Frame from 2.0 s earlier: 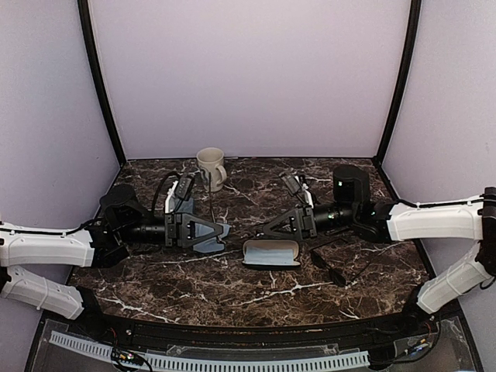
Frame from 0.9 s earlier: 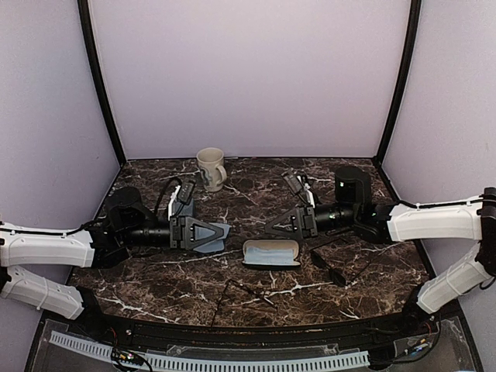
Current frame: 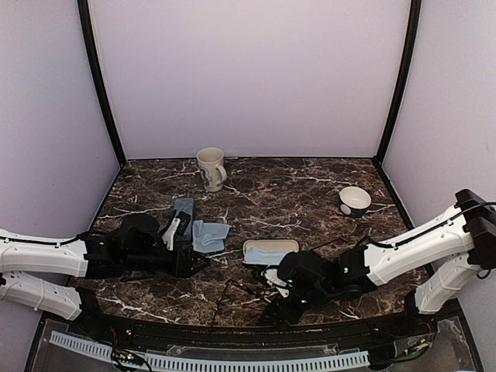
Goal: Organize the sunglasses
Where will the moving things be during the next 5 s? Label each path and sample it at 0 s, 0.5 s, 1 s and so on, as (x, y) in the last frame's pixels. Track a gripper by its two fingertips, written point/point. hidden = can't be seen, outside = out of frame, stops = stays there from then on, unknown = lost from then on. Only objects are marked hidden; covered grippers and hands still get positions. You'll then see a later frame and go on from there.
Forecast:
brown sunglasses: (245, 295) (245, 295) (246, 283) (252, 253) (248, 258) (248, 265) (249, 276) (246, 288) (248, 297) stops
robot's left gripper: (198, 259)/(209, 262) (197, 258)/(209, 260) (198, 258)/(210, 263) (205, 255)/(215, 262) (211, 248)/(220, 254) (226, 257)/(236, 266) (219, 248)/(230, 271) (233, 259)/(232, 299) (233, 272)/(225, 310) (231, 275)/(226, 304) (230, 283)/(226, 302)
robot's right gripper: (261, 320)/(277, 300) (265, 314)/(272, 304) (267, 301)/(271, 296) (268, 279)/(272, 275) (265, 283)/(268, 279) (263, 282)/(265, 279) (267, 295)/(269, 292) (260, 306)/(262, 303) (262, 312)/(264, 310) stops

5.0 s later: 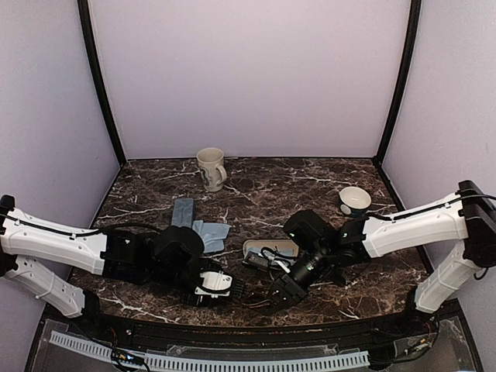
brown sunglasses: (248, 299) (247, 298) (246, 298) (246, 298) (247, 298) (247, 297) (250, 292) (257, 267) (259, 268) (261, 271) (262, 273)
robot's left gripper: (230, 283)/(226, 302) (229, 282)/(226, 301) (227, 286)/(226, 305) (227, 289)/(227, 307) (229, 289)/(228, 307) (229, 288)/(228, 306) (231, 285)/(232, 302) (234, 272)/(238, 282) (239, 275)/(241, 278) (240, 279)/(241, 281) (240, 283)/(242, 285)
robot's right gripper: (262, 312)/(263, 310) (261, 313)/(264, 307) (271, 306)/(275, 294) (273, 305)/(276, 292) (262, 300)/(267, 291) (261, 298)/(268, 291) (264, 282)/(271, 271) (274, 268)/(288, 241) (267, 279)/(279, 241) (264, 281)/(270, 253) (266, 280)/(270, 259)

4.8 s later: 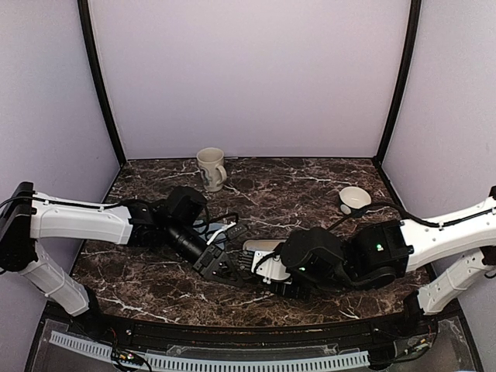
brown sunglasses: (262, 273) (262, 273) (262, 273) (262, 273) (262, 273) (262, 273) (262, 273) (262, 273) (262, 271) (270, 251) (272, 243)
robot's left gripper: (240, 283)/(242, 285) (240, 283)/(242, 284) (241, 282)/(243, 283) (241, 283)/(243, 283) (242, 283)/(244, 283) (242, 283)/(243, 283) (242, 285)/(243, 284) (243, 284)/(244, 283) (242, 273)/(245, 275) (225, 233)/(238, 236) (217, 230)/(233, 233)
robot's right gripper: (265, 280)/(270, 257) (266, 280)/(269, 261) (267, 277)/(270, 264) (267, 279)/(270, 261) (266, 280)/(270, 259) (264, 278)/(267, 259) (263, 278)/(265, 264) (263, 277)/(265, 266) (269, 281)/(271, 271) (286, 255)/(289, 247) (277, 244)/(279, 237)

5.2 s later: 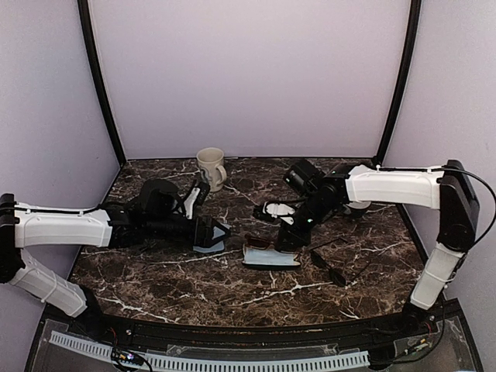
brown sunglasses: (270, 244) (271, 256) (269, 262) (268, 265) (268, 268) (269, 269) (271, 270) stops
black glasses case with beige lining: (271, 255) (271, 255) (271, 256) (271, 259) (271, 261) (271, 262) (271, 265) stops
robot's left gripper: (213, 231)/(230, 234) (210, 231)/(226, 235) (211, 233)/(227, 236) (224, 235)/(238, 239) (237, 237)/(249, 243) (250, 245)/(257, 250) (253, 249)/(257, 253) (255, 251)/(258, 255) stops
robot's right gripper: (277, 249)/(278, 243) (278, 260)/(278, 254) (277, 264)/(277, 257) (276, 272)/(276, 265) (276, 273)/(276, 266) (277, 274)/(277, 267) (277, 274)/(277, 267) (276, 275)/(277, 267) (273, 275)/(275, 265) (272, 274)/(274, 262) (271, 272)/(274, 260)

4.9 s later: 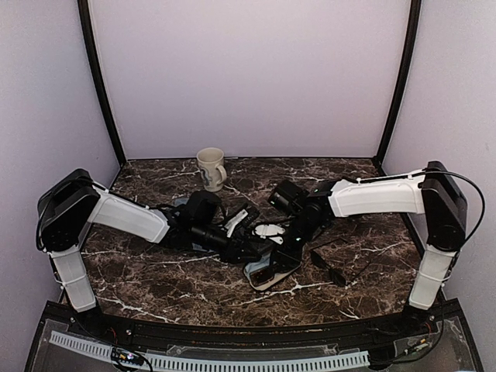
robot's right gripper: (270, 273)/(273, 261) (270, 270)/(273, 257) (272, 266)/(276, 253) (285, 262)/(292, 252) (292, 267)/(300, 262) (284, 270)/(293, 267) (272, 263)/(282, 259) (268, 265)/(277, 261) (270, 265)/(277, 260) (270, 263)/(278, 258) (267, 265)/(274, 260)

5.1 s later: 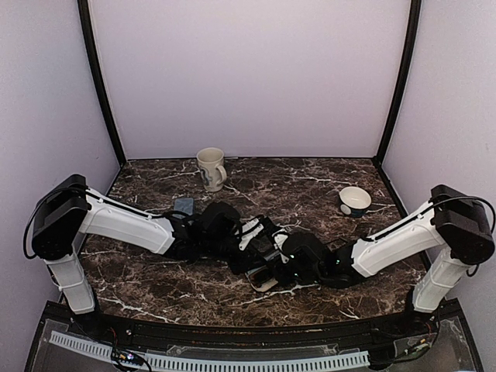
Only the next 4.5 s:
robot's right gripper: (267, 265)/(274, 260) (268, 267)/(276, 261) (269, 270)/(279, 263) (259, 282)/(275, 271) (253, 289)/(273, 277) (255, 288)/(275, 276) stops

